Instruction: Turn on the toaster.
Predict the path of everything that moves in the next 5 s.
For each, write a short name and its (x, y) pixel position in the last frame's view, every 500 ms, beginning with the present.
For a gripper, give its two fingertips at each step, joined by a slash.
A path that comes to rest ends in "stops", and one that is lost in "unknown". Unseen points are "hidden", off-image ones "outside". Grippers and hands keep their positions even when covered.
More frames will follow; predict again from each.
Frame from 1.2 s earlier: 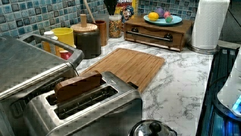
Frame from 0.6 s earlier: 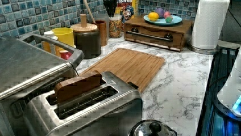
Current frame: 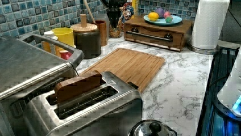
brown toast slice: (79, 91) (79, 91) (79, 91) (79, 91) (79, 91) (79, 91) (79, 92) (79, 96) (79, 101) (79, 102) (79, 103)
black robot gripper: (114, 28)/(116, 28) (118, 29)/(120, 29) (122, 39)/(124, 39) (141, 65)/(144, 65) (142, 71)/(146, 71) (136, 72)/(140, 73) (132, 78)/(136, 79) (133, 90)/(137, 91) (132, 94)/(135, 94) (131, 96)/(135, 97) (130, 97)/(134, 98)

